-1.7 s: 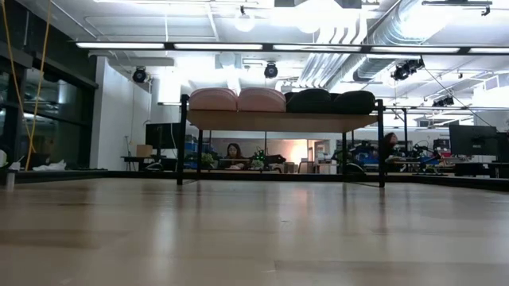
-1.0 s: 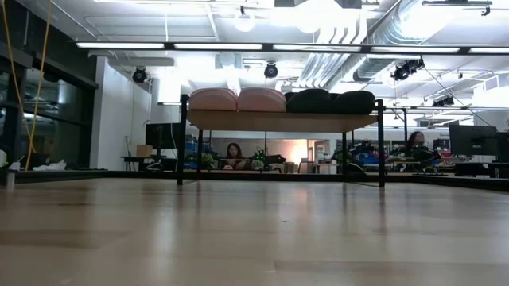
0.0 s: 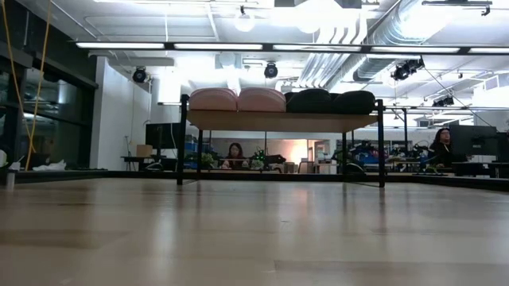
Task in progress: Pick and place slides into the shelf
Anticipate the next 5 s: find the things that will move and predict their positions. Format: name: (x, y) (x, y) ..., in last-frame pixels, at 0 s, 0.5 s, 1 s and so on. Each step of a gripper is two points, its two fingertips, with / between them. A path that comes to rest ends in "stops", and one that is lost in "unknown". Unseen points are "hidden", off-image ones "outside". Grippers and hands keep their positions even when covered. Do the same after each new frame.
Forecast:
robot's left gripper: outside outside outside (100, 7)/(100, 7) (125, 38)/(125, 38) (132, 40)/(132, 40) (135, 53)/(135, 53) (137, 57)/(137, 57) (137, 55)/(137, 55) (137, 58)/(137, 58) (136, 71)/(136, 71)
robot's right gripper: outside outside outside outside (412, 12)/(412, 12) (414, 16)/(414, 16) (416, 16)/(416, 16) outside (406, 16)/(406, 16) (409, 12)/(409, 12) (401, 47)/(401, 47)

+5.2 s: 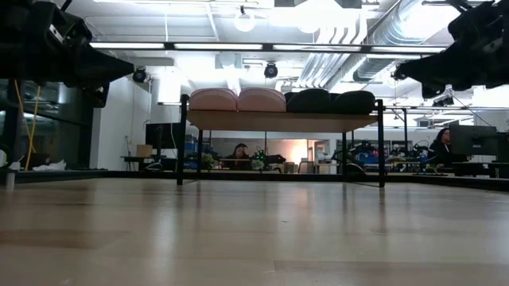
robot's left gripper: (136, 71)/(136, 71) (139, 91)/(139, 91) (140, 83)/(140, 83) (139, 89)/(139, 89) stops
robot's right gripper: (398, 69)/(398, 69) (397, 86)/(397, 86) (395, 68)/(395, 68) (395, 69)/(395, 69) (396, 73)/(396, 73) (397, 84)/(397, 84) stops

